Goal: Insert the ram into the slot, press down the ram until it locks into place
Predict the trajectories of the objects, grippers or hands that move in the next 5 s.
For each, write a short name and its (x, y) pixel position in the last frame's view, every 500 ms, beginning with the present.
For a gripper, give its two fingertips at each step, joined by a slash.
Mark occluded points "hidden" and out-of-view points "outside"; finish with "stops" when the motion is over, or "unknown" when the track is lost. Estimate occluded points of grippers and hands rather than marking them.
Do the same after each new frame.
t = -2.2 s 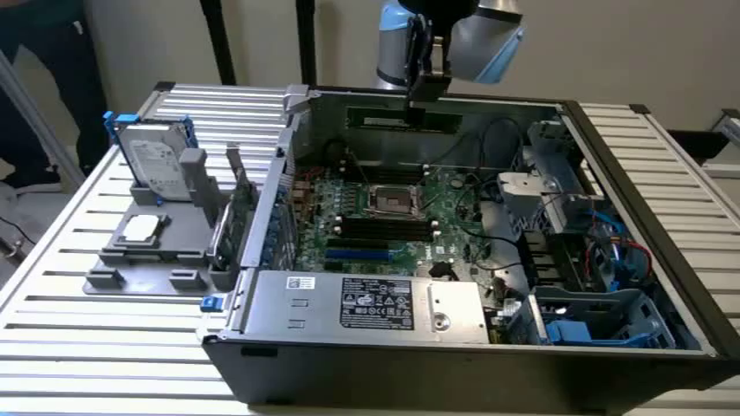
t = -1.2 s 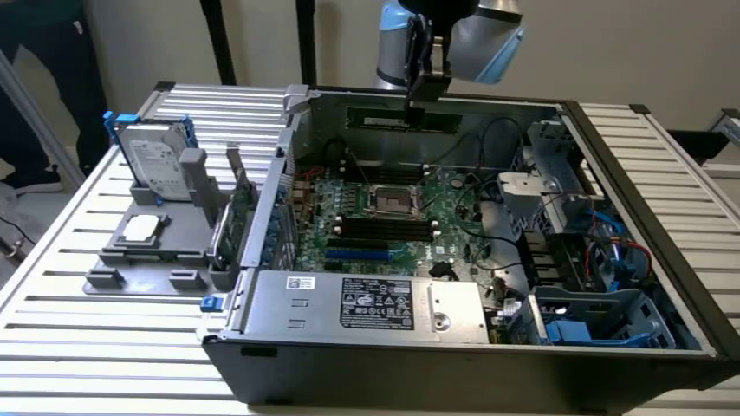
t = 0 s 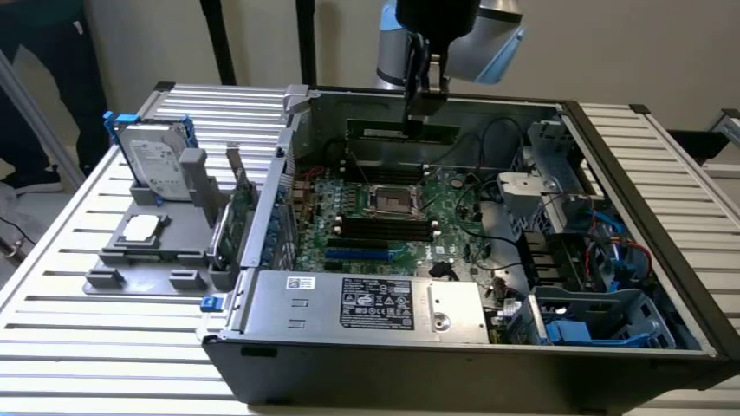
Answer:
green RAM stick: (402, 133) (401, 139) (400, 144) (400, 151) (399, 158) (399, 164) (398, 172) (398, 179) (397, 185) (396, 192) (395, 199)
gripper: (414, 122)/(415, 123) (413, 128)/(414, 129) (412, 133)/(412, 135) (411, 139)/(411, 141) (410, 145)/(410, 147) (409, 152)/(409, 154) (409, 160)/(409, 161) (408, 166)/(408, 168) (407, 172)/(407, 174) (405, 179)/(405, 181) (404, 185)/(404, 187)

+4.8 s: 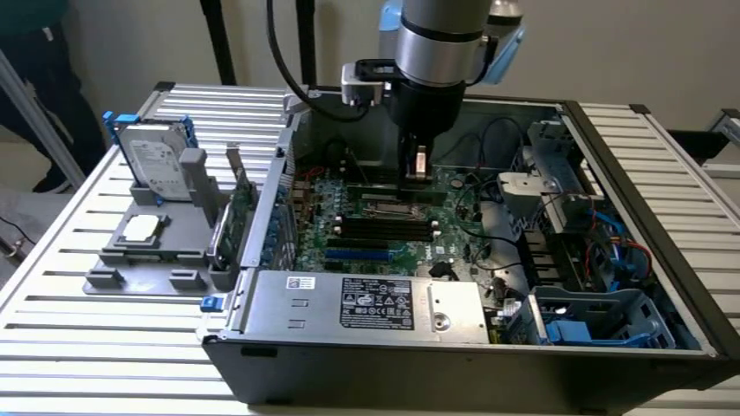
green RAM stick: (395, 196) (394, 202) (394, 208) (393, 212) (391, 216) (390, 219) (390, 220) stops
gripper: (405, 183)/(405, 185) (404, 188)/(404, 190) (402, 193)/(402, 194) (399, 197)/(399, 199) (398, 201)/(398, 203) (397, 206)/(397, 207) stops

